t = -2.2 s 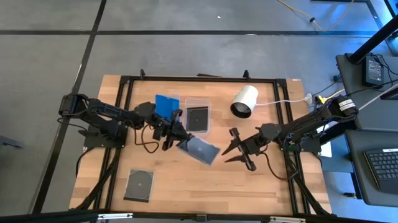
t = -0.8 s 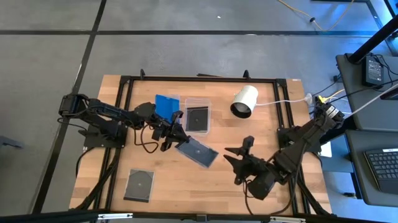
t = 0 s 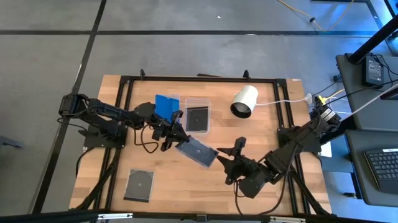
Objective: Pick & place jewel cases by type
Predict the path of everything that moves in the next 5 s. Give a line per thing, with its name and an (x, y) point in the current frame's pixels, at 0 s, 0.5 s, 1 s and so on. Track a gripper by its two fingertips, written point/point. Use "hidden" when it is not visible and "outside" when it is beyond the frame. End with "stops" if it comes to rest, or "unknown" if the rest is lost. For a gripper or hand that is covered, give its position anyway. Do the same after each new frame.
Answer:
black jewel case with clear lid: (197, 151) (197, 151) (197, 149) (197, 147) (198, 133) (198, 119) (200, 114) (202, 115) stops
robot's left gripper: (189, 141)/(188, 143) (189, 141)/(188, 143) (189, 141)/(188, 143) (190, 139)/(187, 146) (183, 123)/(181, 131) (175, 130)/(172, 139) (174, 133)/(171, 142) stops
robot's right gripper: (216, 155)/(217, 149) (215, 154)/(216, 150) (215, 153)/(216, 151) (215, 151)/(216, 149) (215, 149)/(215, 147) (209, 127)/(210, 125) (219, 118)/(219, 116) (219, 118)/(219, 117) (215, 120)/(214, 118) (216, 122)/(214, 118) (210, 127)/(208, 121)

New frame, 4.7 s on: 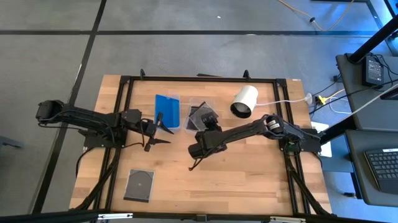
black jewel case with clear lid: (203, 116) (203, 116) (203, 116) (203, 117) (203, 117) (203, 117) (203, 117) (200, 119) (198, 119) stops
robot's left gripper: (174, 135)/(171, 143) (174, 135)/(171, 143) (173, 141)/(169, 148) stops
robot's right gripper: (216, 123)/(213, 118) (209, 132)/(209, 125) (208, 131)/(209, 124) (211, 118)/(214, 113) (214, 109)/(217, 105) (216, 111)/(220, 107) (216, 119)/(219, 115) (213, 130)/(216, 125) (206, 131)/(209, 127) (204, 136)/(207, 130) (202, 136)/(203, 129)

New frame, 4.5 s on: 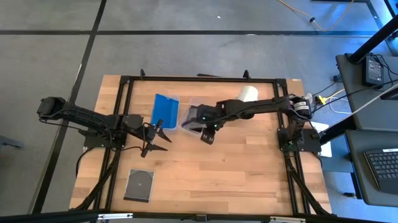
black jewel case with clear lid: (139, 185) (139, 185) (139, 185) (139, 185) (139, 185) (139, 185) (139, 185) (142, 184) (148, 181) (155, 177) (158, 175)
robot's left gripper: (172, 143)/(168, 150) (172, 143)/(168, 151) (171, 146)/(167, 153) (159, 158)/(157, 166) (139, 178)/(139, 184) (139, 174)/(139, 175) (145, 173)/(145, 173) (151, 174)/(151, 174) (152, 175)/(152, 175) (161, 170)/(161, 170) (181, 163)/(181, 163)
robot's right gripper: (204, 136)/(207, 130) (202, 136)/(203, 129) (191, 160)/(191, 153) (191, 156)/(191, 150) (192, 151)/(192, 144) (192, 151)/(192, 144) (192, 151)/(192, 144) (194, 151)/(194, 144) (194, 151)/(194, 144) (197, 151)/(197, 144) (203, 152)/(203, 146)

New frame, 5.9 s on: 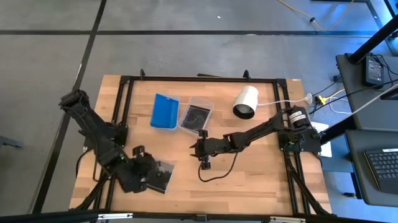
black jewel case with clear lid: (158, 176) (158, 176) (158, 176) (158, 176) (159, 174) (163, 171) (165, 169) (170, 168) (171, 167) stops
robot's left gripper: (152, 171)/(152, 171) (153, 170)/(154, 175) (147, 175)/(151, 185) (140, 180)/(144, 189) (141, 176)/(144, 186) (147, 170)/(150, 179) (151, 170)/(153, 178) (157, 168)/(158, 174) (161, 164)/(161, 170) (162, 164)/(163, 170) (165, 164)/(165, 170)
robot's right gripper: (190, 155)/(190, 148) (187, 161)/(186, 154) (185, 161)/(184, 154) (185, 161)/(184, 154) (187, 160)/(186, 153) (183, 163)/(181, 157) (182, 167)/(181, 161) (190, 171)/(188, 165) (193, 171)/(191, 165) stops

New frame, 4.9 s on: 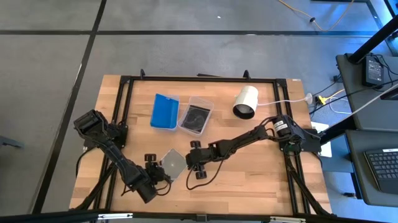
black jewel case with clear lid: (172, 166) (173, 165) (173, 163) (174, 160) (175, 157) stops
robot's left gripper: (164, 164)/(164, 170) (169, 167)/(169, 173) (174, 160)/(174, 167) (177, 151)/(178, 157) (178, 153)/(178, 158) (179, 153)/(179, 158) (180, 151)/(180, 156) (179, 152)/(179, 157) (180, 150)/(180, 155) (177, 145)/(177, 150) (174, 140)/(174, 145)
robot's right gripper: (194, 172)/(192, 166) (195, 172)/(193, 166) (195, 171)/(193, 165) (194, 171)/(193, 164) (194, 169)/(192, 163) (193, 167)/(193, 161) (193, 167)/(193, 161) (193, 166)/(193, 161) stops

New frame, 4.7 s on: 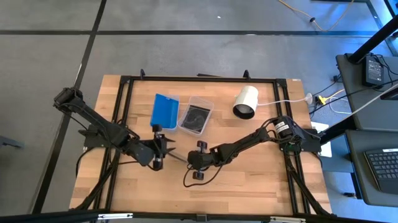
black jewel case with clear lid: (177, 157) (177, 158) (177, 157) (178, 154) (179, 149) (184, 143) (193, 137) (197, 126) stops
robot's left gripper: (176, 142)/(176, 147) (174, 138)/(174, 144) (170, 135)/(170, 141) (158, 125)/(160, 130) (156, 123)/(158, 129) (151, 121)/(153, 126) (154, 124)/(156, 129) (169, 140)/(170, 145) (175, 145)/(175, 151) (175, 141)/(175, 145) (180, 136)/(180, 140)
robot's right gripper: (193, 164)/(193, 161) (193, 163)/(193, 160) (194, 160)/(194, 158) (194, 159)/(195, 156) (195, 157)/(195, 155) (201, 148)/(201, 146) (210, 130)/(210, 129) (217, 116)/(216, 115) stops

